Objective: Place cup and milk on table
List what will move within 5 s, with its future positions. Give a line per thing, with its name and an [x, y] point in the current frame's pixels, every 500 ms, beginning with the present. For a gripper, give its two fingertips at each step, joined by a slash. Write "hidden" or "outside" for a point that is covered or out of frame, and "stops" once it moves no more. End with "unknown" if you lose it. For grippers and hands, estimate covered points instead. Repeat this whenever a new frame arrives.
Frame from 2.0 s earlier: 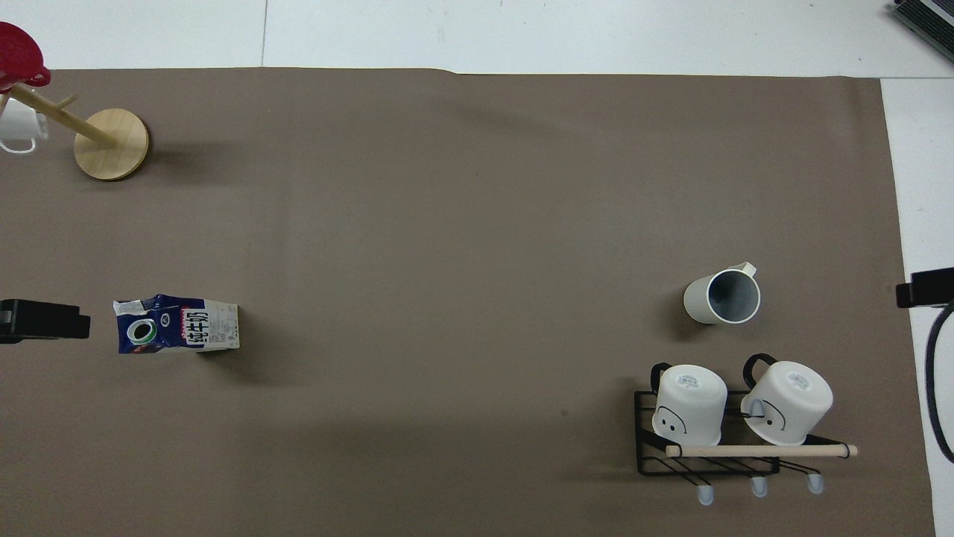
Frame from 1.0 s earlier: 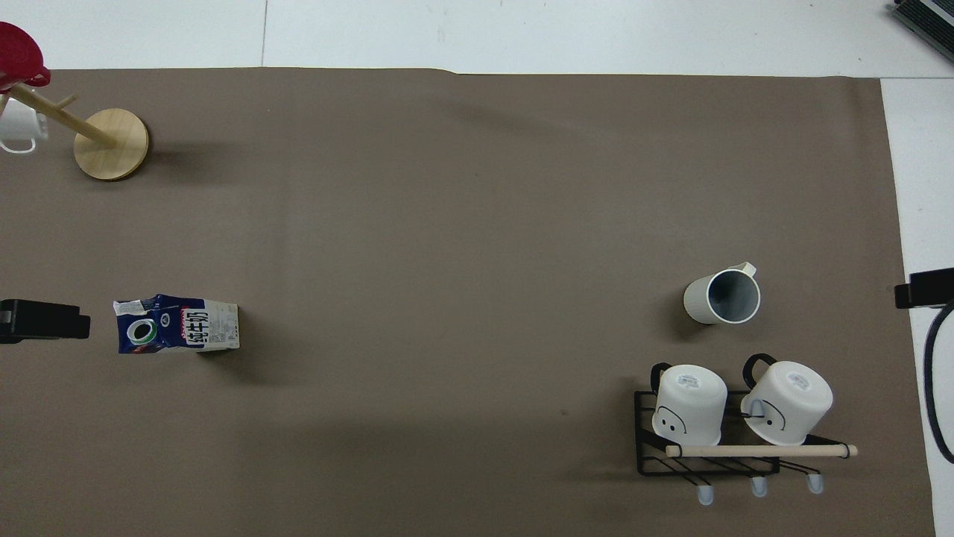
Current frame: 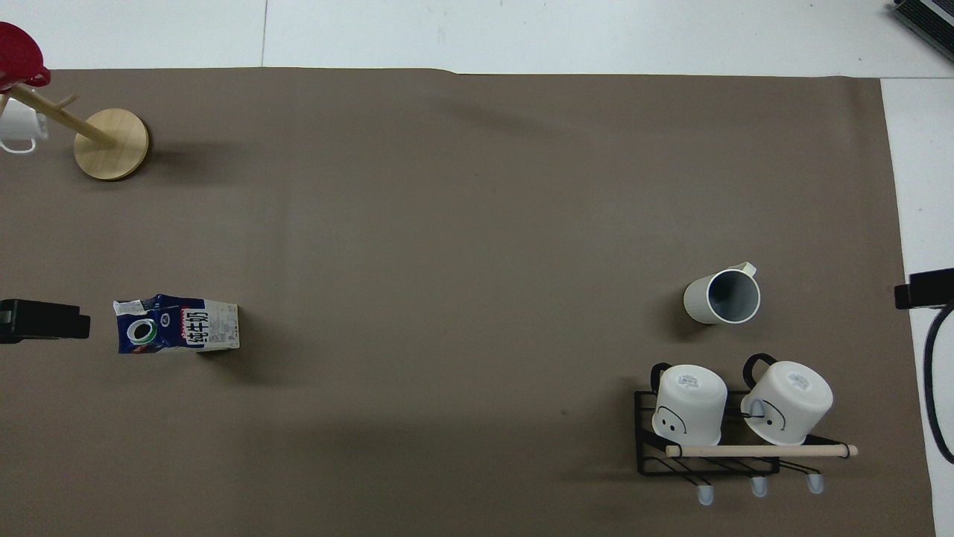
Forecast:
white cup with grey interior: [723, 295] [723, 295] [723, 295] [723, 295] [723, 295] [723, 295] [723, 295] [723, 295] [723, 293] [723, 281] [709, 262]
robot's left gripper: [77, 326]/outside [77, 326]/outside [77, 326]/outside [77, 326]/outside [77, 326]/outside [76, 326]/outside [77, 328]/outside [117, 328]/[36, 333] [140, 334]/[67, 337] [156, 331]/[87, 334] [166, 331]/[99, 334]
robot's right gripper: outside/[905, 297] outside/[907, 297] outside/[909, 297] outside/[897, 289] [865, 262]/[787, 266] [785, 260]/[721, 264] [744, 278]/[686, 283] [732, 290]/[678, 295] [717, 293]/[684, 297] [704, 283]/[701, 283] [693, 256]/[690, 256]

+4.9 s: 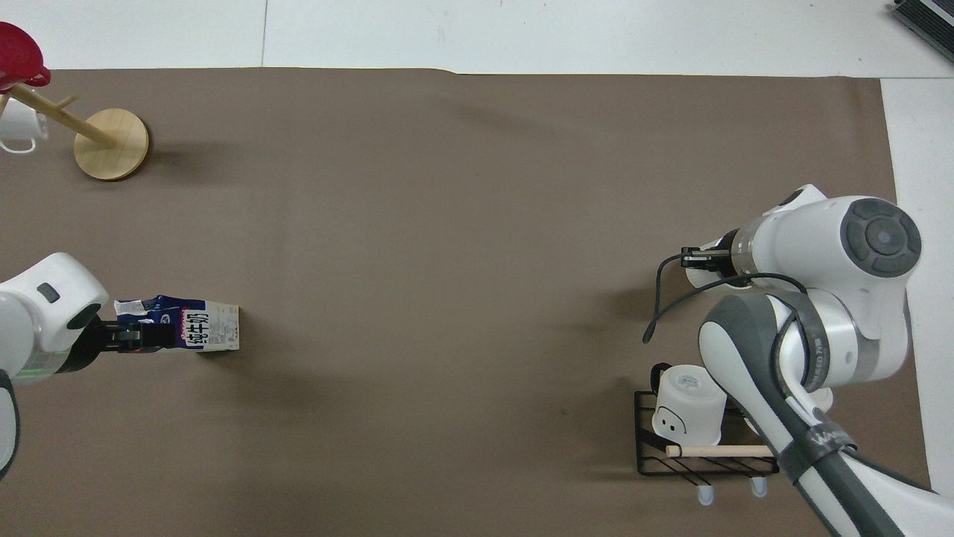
white cup with grey interior: [720, 264] [671, 254] [593, 266] hidden hidden hidden hidden hidden [490, 291] stops
blue and white milk carton: [176, 325] [176, 325] [179, 327] [174, 322] [167, 314] [165, 315] [171, 318] [221, 323] [306, 330] [350, 321] [367, 307]
robot's left gripper: [166, 332]/[99, 335] [171, 331]/[107, 333] [168, 331]/[124, 332] [161, 328]/[125, 329] [150, 316]/[113, 318] [149, 318]/[113, 321] [147, 318]/[112, 322] [206, 321]/[171, 327] [302, 335]/[266, 342] [347, 322]/[314, 329] [362, 303]/[330, 310]
robot's right gripper: [700, 261]/[698, 261] [652, 246]/[649, 246] [571, 255]/[569, 254] [516, 282]/[514, 281] [477, 289]/[474, 288] [471, 285]/[468, 284] [487, 288]/[458, 276] [531, 259]/[472, 242] [682, 230]/[610, 224] [836, 236]/[754, 237] [941, 253]/[854, 250]

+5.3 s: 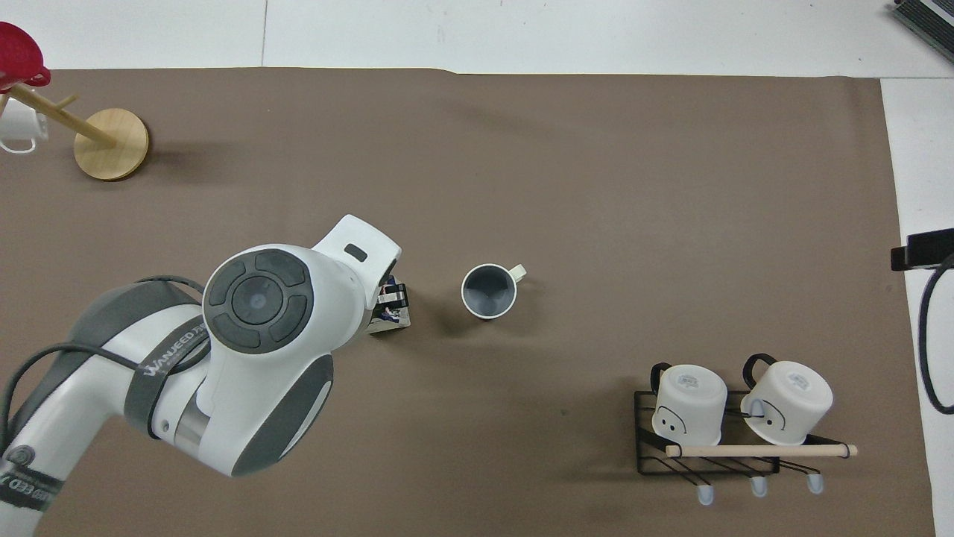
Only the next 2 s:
robot's left gripper: [376, 302]/[344, 308] [386, 295]/[340, 304] [388, 288]/[323, 300] [267, 278]/[184, 287] [123, 274]/[28, 278]

